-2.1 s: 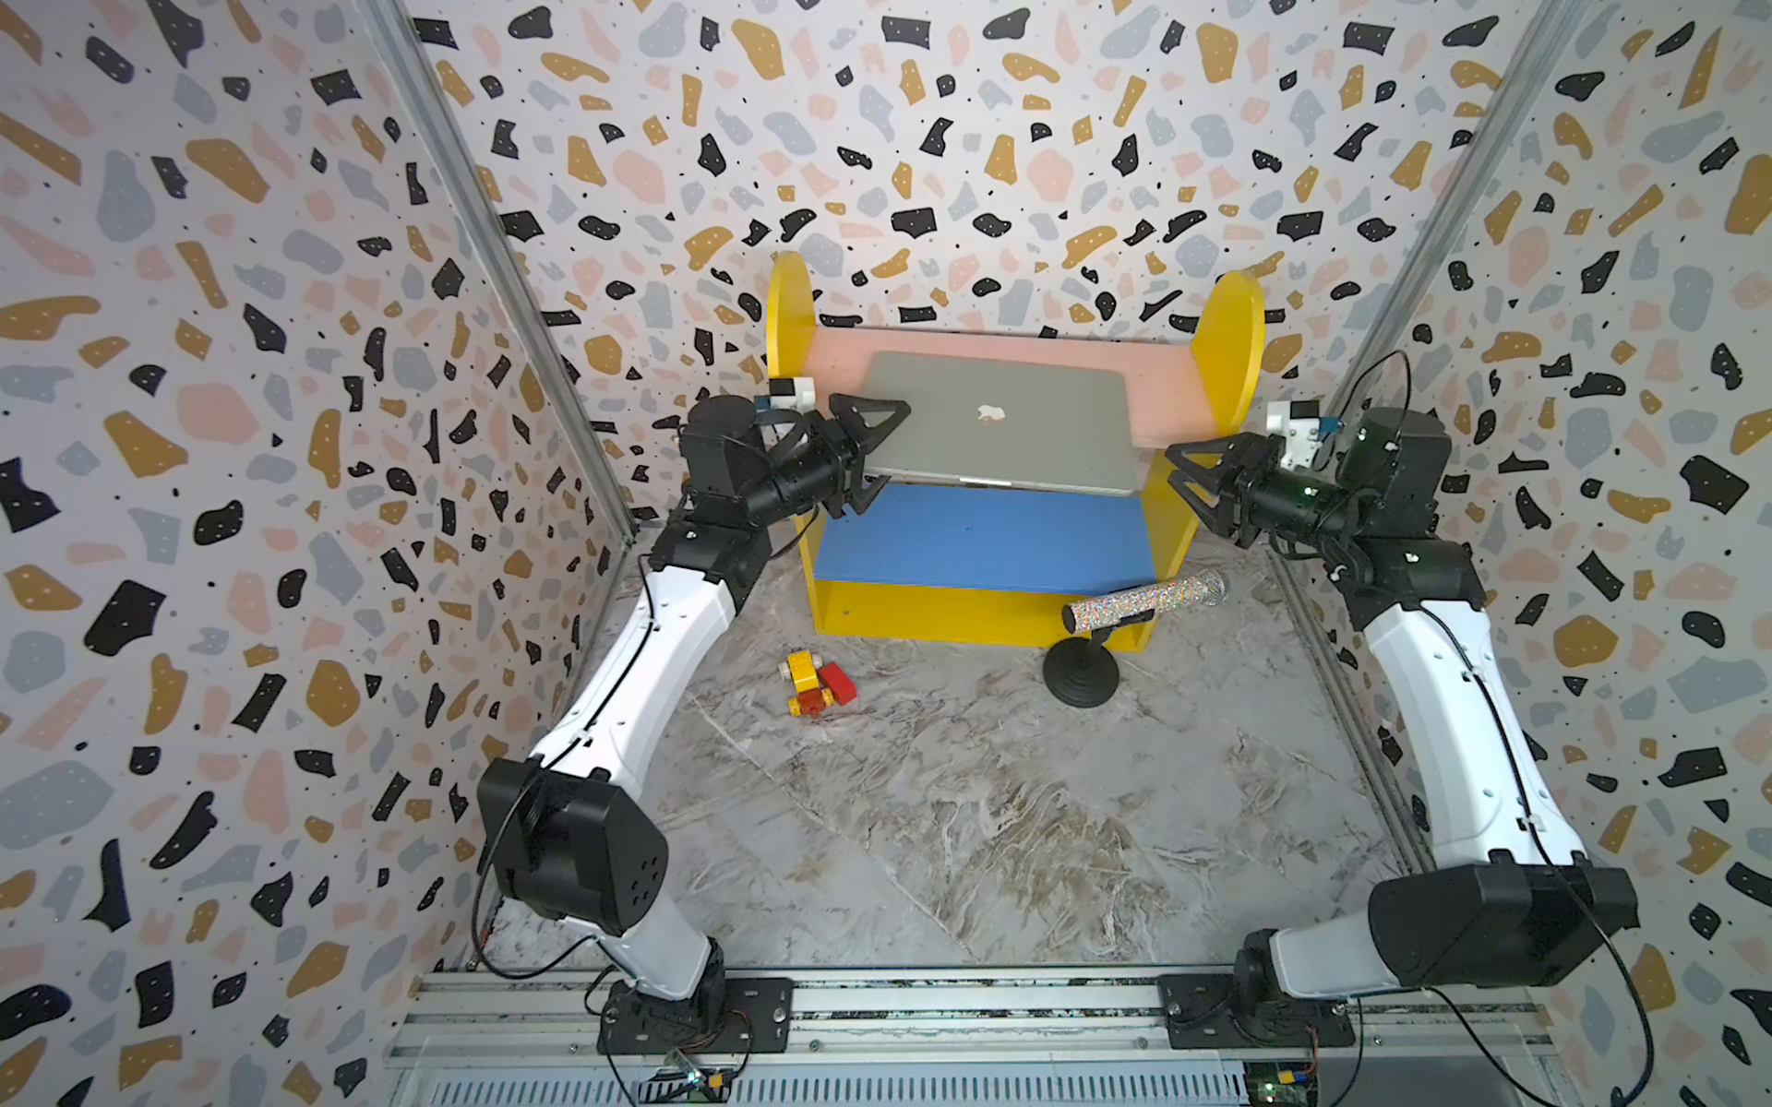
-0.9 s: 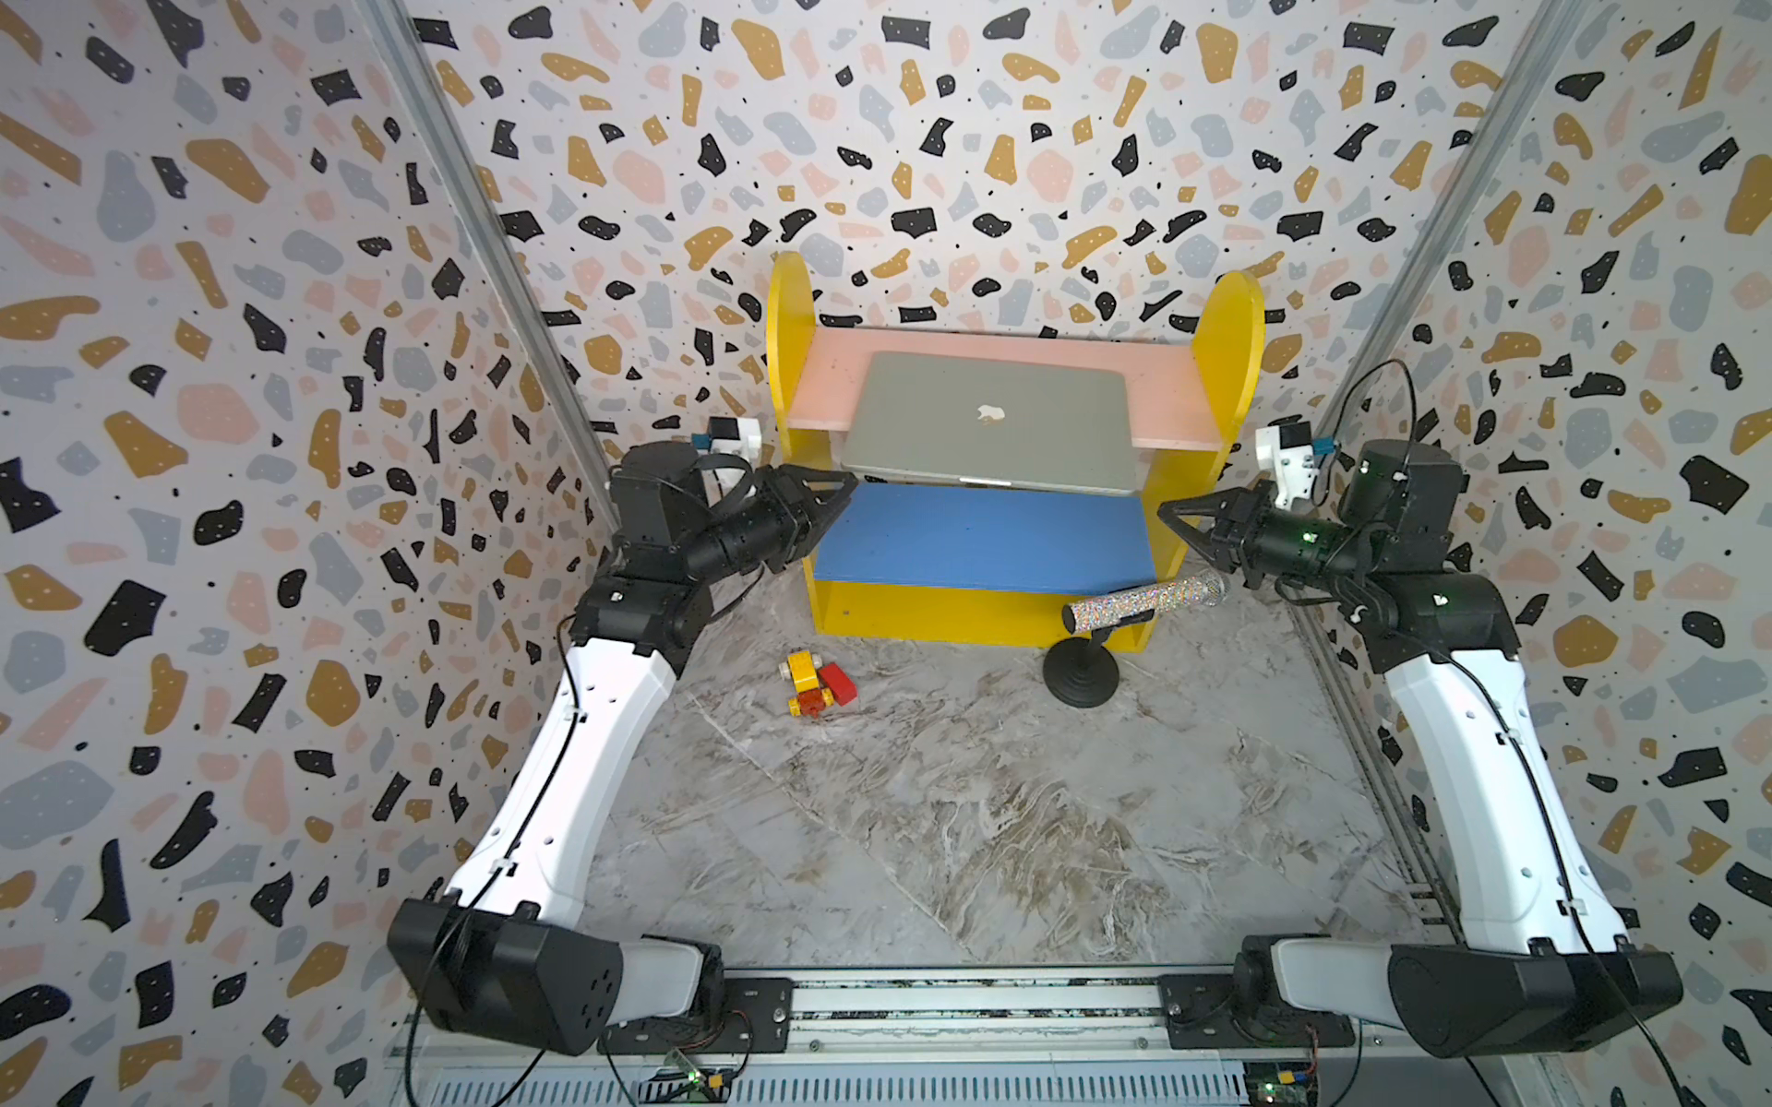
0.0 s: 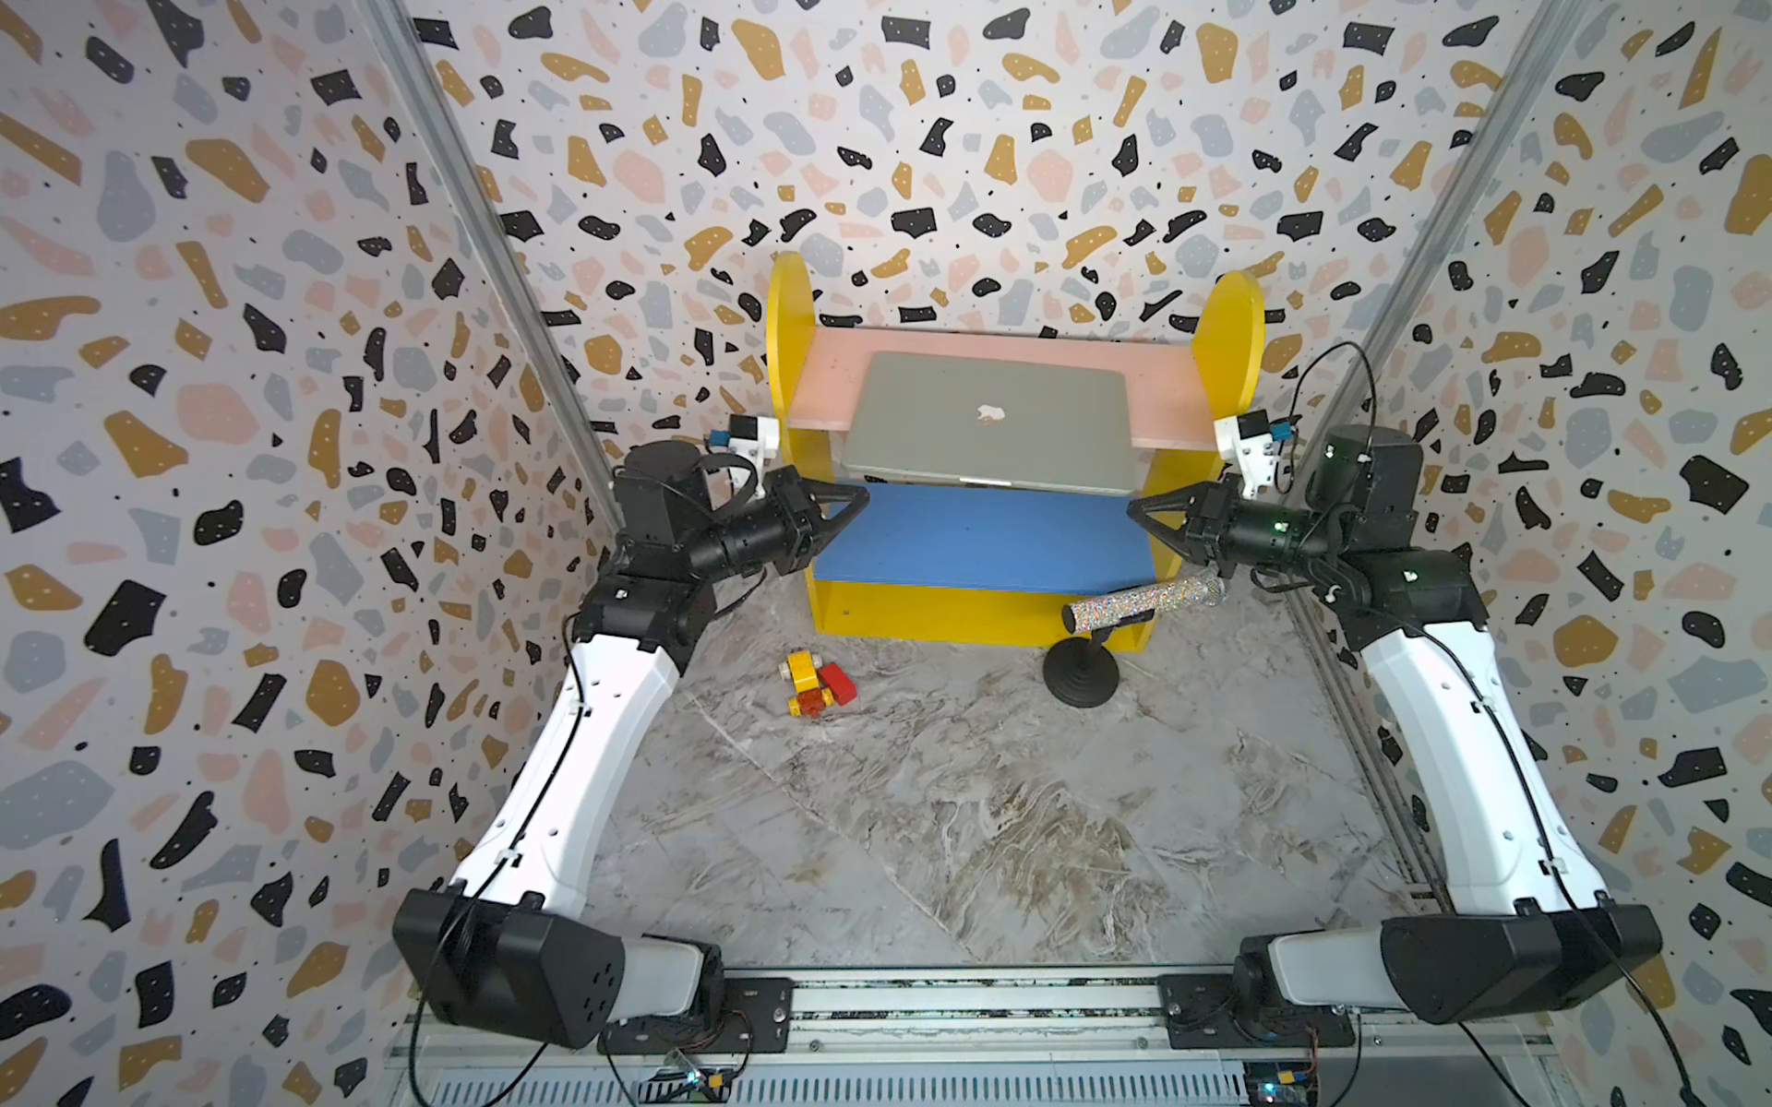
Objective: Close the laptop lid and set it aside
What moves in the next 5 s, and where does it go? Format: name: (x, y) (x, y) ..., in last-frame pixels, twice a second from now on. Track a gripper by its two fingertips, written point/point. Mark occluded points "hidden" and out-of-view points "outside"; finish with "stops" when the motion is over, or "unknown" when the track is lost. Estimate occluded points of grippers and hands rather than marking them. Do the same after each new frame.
silver laptop: (994, 421) (994, 421) (991, 418) (991, 408) (991, 404) (991, 404) (989, 404) (988, 401) (988, 396) stops
robot's left gripper: (865, 495)/(866, 494) (870, 489)/(871, 488) (873, 475)/(874, 474) (879, 461)/(880, 460) (880, 449)/(881, 448) (875, 454)/(876, 453) (882, 478)/(882, 476) (885, 464)/(885, 463) (887, 459)/(888, 457) (890, 450)/(890, 449) (893, 441)/(894, 440)
robot's right gripper: (1129, 508)/(1130, 509) (1114, 500)/(1115, 501) (1109, 490)/(1109, 491) (1102, 480)/(1102, 481) (1100, 474)/(1100, 475) (1099, 472)/(1100, 473) (1099, 471)/(1100, 472) (1100, 464)/(1101, 465) stops

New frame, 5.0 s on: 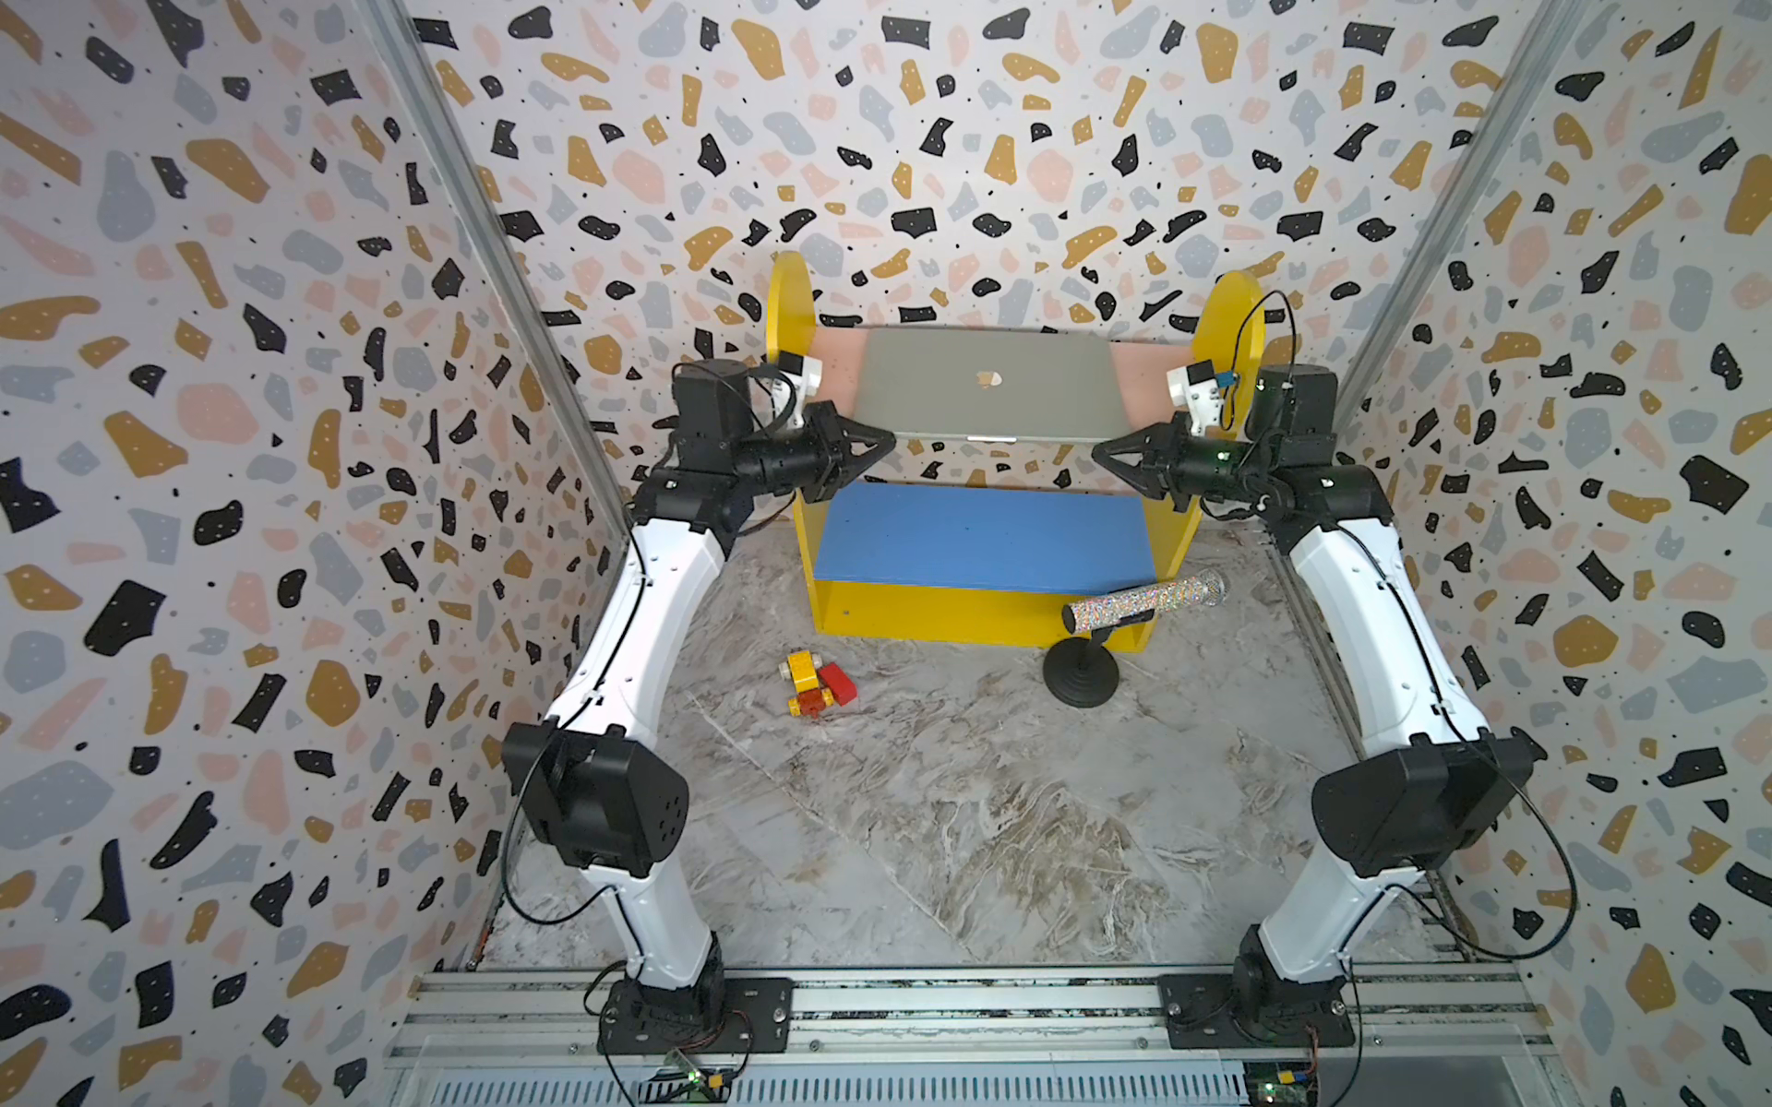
robot's left gripper: (893, 440)/(894, 439) (897, 427)/(898, 426) (898, 421)/(898, 420) (896, 436)/(897, 435) (898, 439)/(899, 437) (900, 430)/(901, 429) (902, 425)/(902, 423) (902, 424)/(903, 423) (902, 421)/(902, 420) (892, 414)/(893, 412) (842, 463)/(848, 460)
robot's right gripper: (1097, 450)/(1098, 452) (1098, 446)/(1099, 447) (1099, 445)/(1099, 446) (1098, 445)/(1099, 446) (1099, 444)/(1099, 445) (1100, 442)/(1100, 443) (1101, 439)/(1102, 440) (1101, 438)/(1102, 439) (1101, 438)/(1102, 439) (1124, 434)/(1125, 435) (1161, 480)/(1173, 488)

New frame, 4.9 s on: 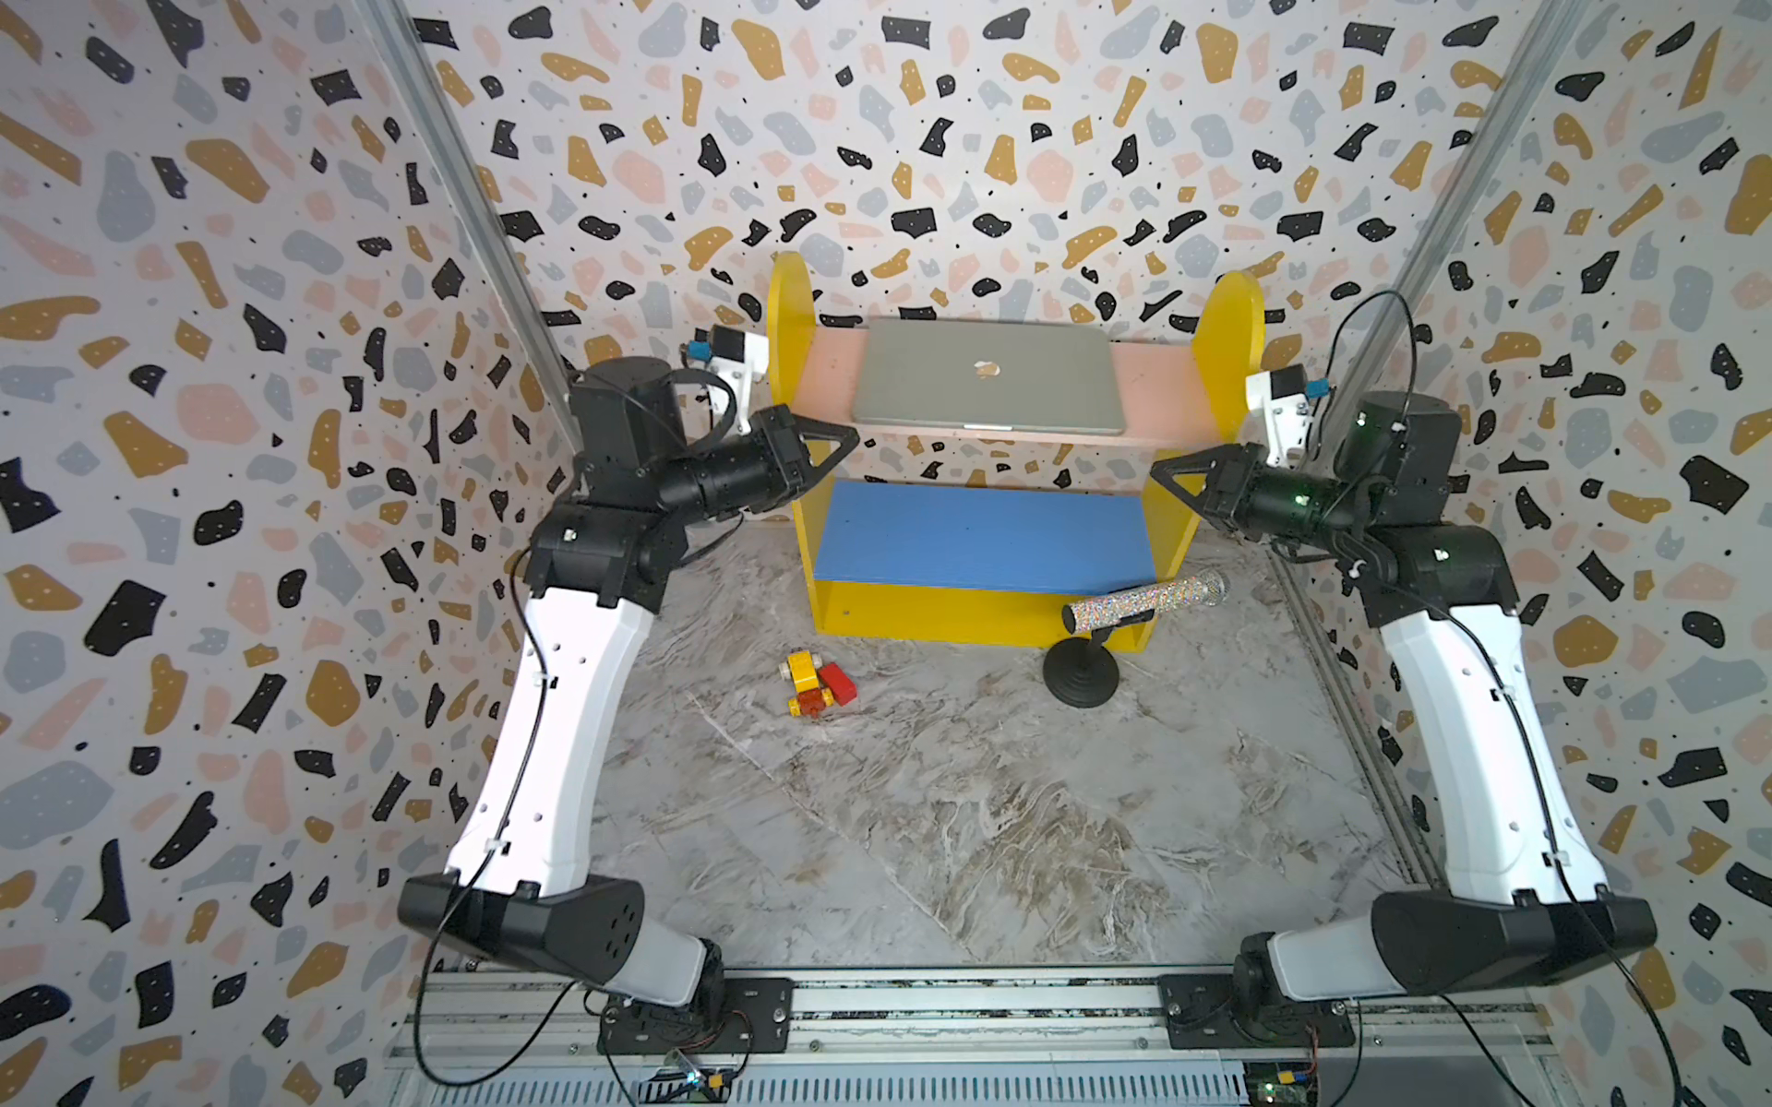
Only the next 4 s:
robot's left gripper: (854, 438)/(856, 437) (761, 566)/(823, 560) (705, 670)/(777, 655) (680, 698)/(754, 678) (682, 692)/(758, 681) (699, 695)/(770, 690) stops
robot's right gripper: (1155, 467)/(1160, 472) (1160, 584)/(1219, 573) (1171, 665)/(1244, 664) (1188, 685)/(1263, 697) (1184, 675)/(1259, 683) (1196, 666)/(1271, 674) (1177, 696)/(1248, 702) (1165, 688)/(1234, 689) unknown

